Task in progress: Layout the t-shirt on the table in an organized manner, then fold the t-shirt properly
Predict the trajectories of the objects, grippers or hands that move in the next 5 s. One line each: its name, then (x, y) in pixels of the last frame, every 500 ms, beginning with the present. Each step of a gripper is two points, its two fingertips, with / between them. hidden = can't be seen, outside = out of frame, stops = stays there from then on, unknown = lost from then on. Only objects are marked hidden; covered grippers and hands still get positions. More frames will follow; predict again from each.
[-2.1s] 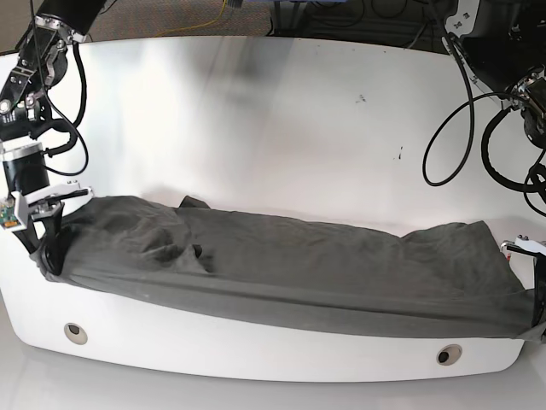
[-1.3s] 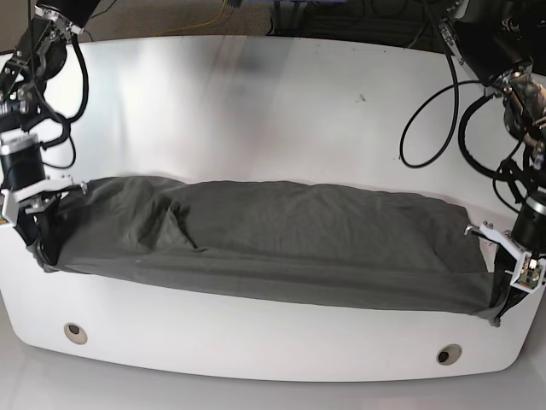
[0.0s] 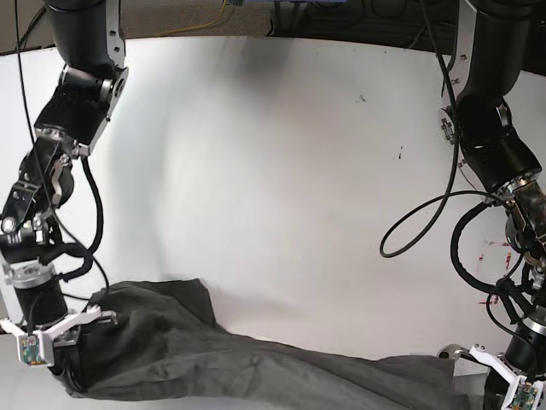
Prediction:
dark grey t-shirt: (247, 363) (276, 312) (269, 256) (246, 214) (241, 189) (251, 180) (269, 175) (288, 166) (295, 159) (295, 155) (284, 161)
robot's left gripper: outside (477, 392)/(474, 391) (473, 317)/(469, 315) (452, 247)/(449, 245) (439, 178)/(436, 177) (447, 126)/(444, 125) (474, 125)/(471, 124) (499, 109)/(496, 107) (510, 100)/(490, 92) (521, 114)/(489, 100) (531, 201)/(495, 191)
robot's right gripper: (74, 392)/(73, 392) (83, 328)/(82, 328) (69, 243)/(68, 244) (75, 175)/(74, 175) (89, 123)/(88, 123) (98, 101)/(97, 101) (124, 98)/(123, 98) (133, 86)/(132, 86) (140, 83)/(120, 89) (129, 99)/(90, 109) (116, 176)/(76, 181)

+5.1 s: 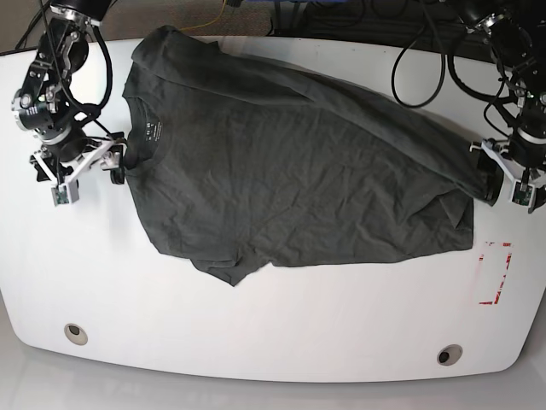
dark grey t-shirt: (282, 162) (286, 161) (307, 156) (307, 156) (307, 156) (307, 156) (307, 156) (300, 160) (286, 177) (278, 186) (276, 187)
robot's left gripper: (529, 212)/(493, 202) outside/(513, 162) outside/(536, 141) outside/(531, 202) (490, 252)/(454, 238) (444, 249)/(438, 246) (435, 221)/(434, 220) (434, 216)/(433, 215) (407, 235)/(406, 234) (399, 249)/(397, 248) (414, 266)/(412, 265)
robot's right gripper: (122, 185)/(82, 190) (131, 194)/(92, 198) (153, 190)/(113, 196) (158, 188)/(118, 196) (164, 202)/(124, 208) (161, 208)/(160, 208) (189, 184)/(189, 184) (175, 194)/(175, 194) (151, 215)/(151, 215) (151, 230)/(151, 230) (148, 233)/(146, 233)

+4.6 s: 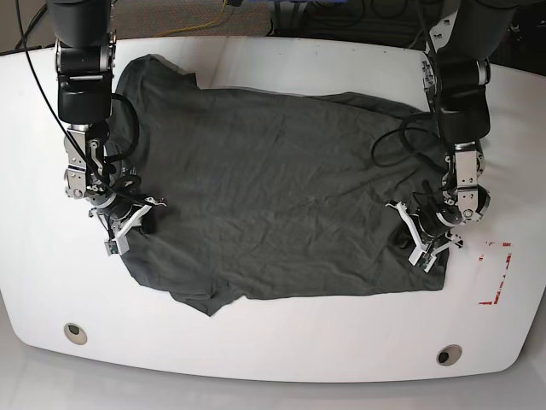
dark grey t-shirt: (276, 187) (276, 187) (276, 187) (276, 187) (276, 187) (276, 187) (276, 187) (276, 187) (278, 187) (276, 186) (290, 203)
robot's left gripper: (400, 251)/(399, 250) (419, 258)/(417, 257) (438, 224)/(437, 222) (484, 214)/(454, 199) (502, 212)/(471, 199) (503, 214)/(471, 200) (498, 213)/(466, 199) (496, 206)/(464, 192) (496, 200)/(464, 186) (494, 191)/(463, 177) (493, 185)/(462, 170)
robot's right gripper: (151, 230)/(151, 230) (151, 236)/(143, 237) (170, 195)/(138, 201) (158, 146)/(127, 145) (134, 114)/(106, 106) (122, 98)/(97, 89) (136, 84)/(111, 75) (161, 90)/(136, 84) (163, 84)/(161, 83) (146, 96)/(143, 96) (135, 164)/(132, 164)

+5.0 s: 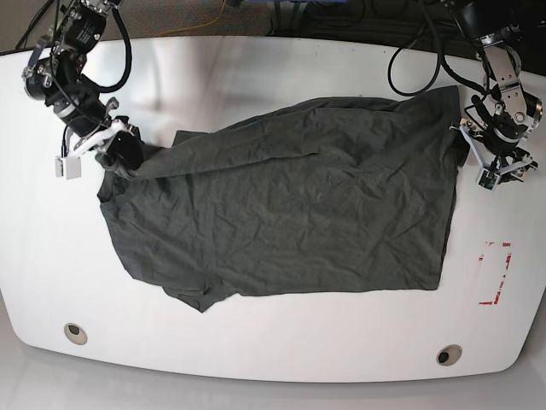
robot's left gripper: (493, 185)/(462, 170) (496, 182)/(465, 165) (492, 174)/(460, 157) (485, 171)/(453, 155) (482, 171)/(449, 155) (481, 171)/(449, 155) (482, 172)/(450, 156) (482, 172)/(450, 156) (482, 172)/(449, 156) (482, 172)/(449, 156) (473, 173)/(441, 155)
robot's right gripper: (135, 164)/(132, 164) (157, 210)/(155, 209) (165, 242)/(145, 229) (153, 188)/(128, 180) (168, 206)/(142, 199) (185, 209)/(150, 225) (180, 186)/(148, 208) (177, 190)/(151, 207) (176, 200)/(150, 217) (164, 210)/(161, 212) (143, 209)/(142, 209)

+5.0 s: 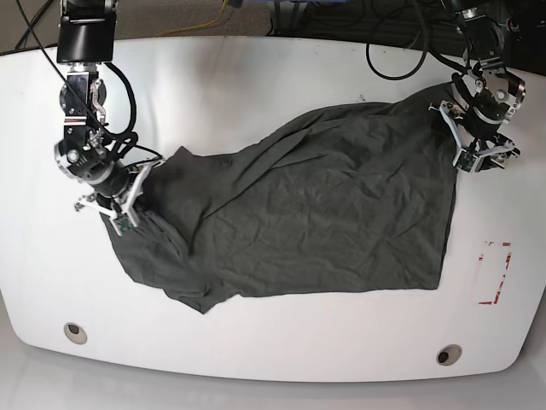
dark grey t-shirt: (296, 210) (286, 202) (275, 194) (267, 180) (260, 168) stops
robot's left gripper: (473, 173)/(441, 155) (464, 170)/(433, 152) (457, 175)/(426, 157) (457, 178)/(426, 160) (456, 177)/(425, 159) (459, 177)/(429, 159) (483, 180)/(448, 157) (510, 185)/(471, 164) (492, 185)/(453, 162) (451, 156)/(421, 137) (428, 140)/(427, 139)
robot's right gripper: (143, 209)/(142, 209) (126, 139)/(125, 140) (159, 68)/(158, 68) (176, 42)/(175, 42) (188, 9)/(187, 9) (187, 13)/(177, 13) (184, 26)/(150, 27) (137, 73)/(103, 74) (130, 93)/(96, 94) (136, 114)/(105, 116) (141, 117)/(141, 118)

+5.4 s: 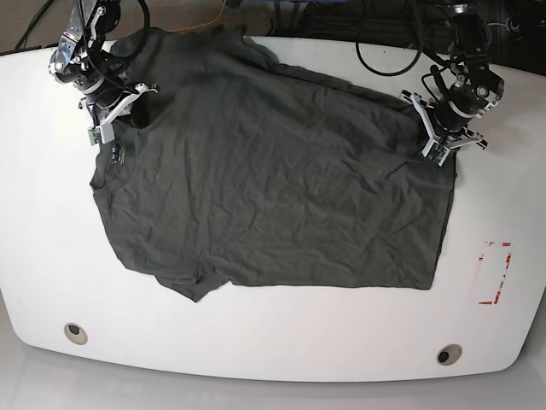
dark grey t-shirt: (258, 169) (258, 181) (258, 194) (260, 197) (265, 188) stops
robot's left gripper: (419, 142)/(418, 141) (412, 166)/(411, 165) (413, 179)/(411, 178) (421, 167)/(416, 163) (445, 162)/(422, 144) (450, 166)/(428, 148) (485, 197)/(459, 181) (498, 205)/(472, 192) (498, 203)/(471, 190) (496, 187)/(470, 174) (528, 146)/(501, 140)
robot's right gripper: (142, 119)/(141, 119) (136, 151)/(136, 151) (128, 179)/(128, 179) (124, 162)/(106, 163) (116, 141)/(86, 141) (112, 122)/(85, 118) (113, 107)/(91, 99) (119, 108)/(98, 101) (136, 108)/(115, 101) (127, 99)/(126, 99) (130, 101)/(129, 101)

